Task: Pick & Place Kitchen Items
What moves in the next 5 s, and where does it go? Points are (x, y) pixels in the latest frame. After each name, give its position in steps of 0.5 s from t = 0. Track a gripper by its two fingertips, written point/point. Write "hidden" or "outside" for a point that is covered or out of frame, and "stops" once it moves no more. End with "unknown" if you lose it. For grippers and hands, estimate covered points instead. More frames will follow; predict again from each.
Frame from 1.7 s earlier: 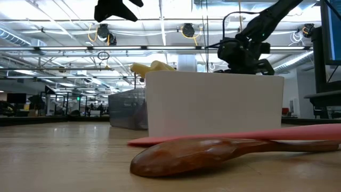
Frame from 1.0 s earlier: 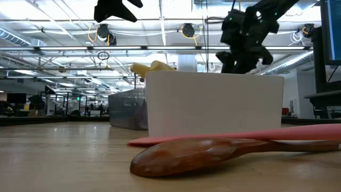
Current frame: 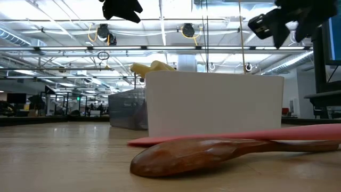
robot's right gripper: (292, 37)/(275, 44) outside/(333, 56) outside outside outside outside outside outside outside outside outside

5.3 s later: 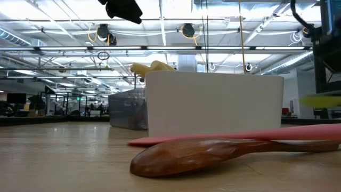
green spoon: (339, 101) (305, 38) (251, 23) (215, 16) (192, 12) (179, 18) (158, 32) (154, 59) (168, 57) (171, 63) (167, 64)
robot's left gripper: (142, 22)/(142, 15) (142, 22)/(142, 15) (151, 10)/outside outside outside outside outside outside outside stops
robot's right gripper: outside (333, 19)/(335, 24) (245, 14)/(246, 18) (208, 15)/(208, 18) (191, 11)/(191, 14) (178, 8)/(178, 11) (159, 29)/(159, 31) (153, 57)/(153, 59) (165, 53)/(166, 55) (169, 60)/(170, 63) (163, 60)/(165, 64)

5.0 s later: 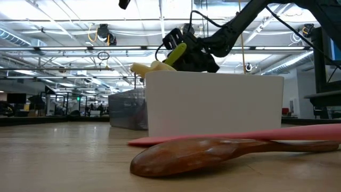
green spoon: (167, 64) (164, 78) (162, 80) hidden hidden hidden hidden hidden hidden hidden hidden
robot's right gripper: (163, 60)/(165, 64) (162, 58)/(166, 68) (158, 36)/(160, 45) (165, 1)/(165, 1) outside outside outside outside outside outside outside

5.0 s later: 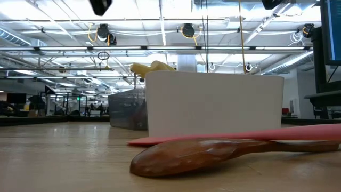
pink spatula: (245, 136) (245, 136) (245, 136) (245, 136) (245, 136) (245, 136) (245, 136) (245, 137) (242, 137) (223, 133) (218, 124)
wooden spoon: (229, 153) (229, 153) (229, 153) (229, 153) (229, 153) (229, 153) (228, 153) (227, 154) (227, 155) (227, 159) (224, 160)
robot's right gripper: outside outside outside outside/(327, 5) outside/(307, 69) (339, 59)/(290, 89) (326, 95)/(283, 114) (317, 104)/(278, 118) (316, 113)/(287, 123) (301, 117)/(293, 119) (295, 117)/(292, 118)

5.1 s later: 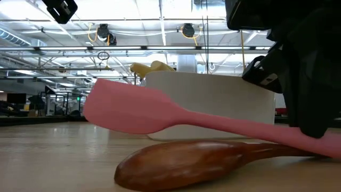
pink spatula: (218, 123) (218, 123) (217, 126) (222, 138) (226, 145) (226, 145) (226, 146) hidden hidden hidden hidden
wooden spoon: (223, 160) (223, 159) (224, 159) (226, 162) (227, 164) (228, 164) (228, 164) (230, 165) (232, 165) stops
robot's right gripper: (293, 117)/(292, 117) (292, 113)/(292, 113) (292, 112)/(291, 112) (305, 106)/(277, 116) (331, 101)/(288, 117) (333, 130)/(298, 140) (321, 135)/(306, 139) (314, 120)/(300, 125) (290, 88)/(281, 94) outside outside

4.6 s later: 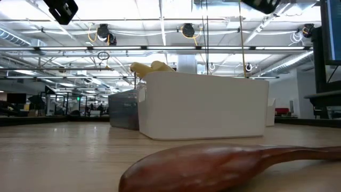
pink spatula: hidden hidden hidden (244, 63) (244, 79) hidden hidden hidden hidden hidden hidden
robot's left gripper: outside outside outside (111, 15)/(103, 6) (93, 9)/outside (86, 16)/(67, 3) (84, 20)/(65, 6) (78, 18)/(57, 1) (80, 14)/outside (88, 3)/outside (93, 8)/outside
robot's right gripper: outside outside (257, 19)/(261, 23) (239, 50)/(243, 52) (239, 68)/(242, 70) (236, 71)/(241, 74) (227, 68)/(234, 73) (213, 45)/(214, 46) (213, 10)/(213, 10) outside outside

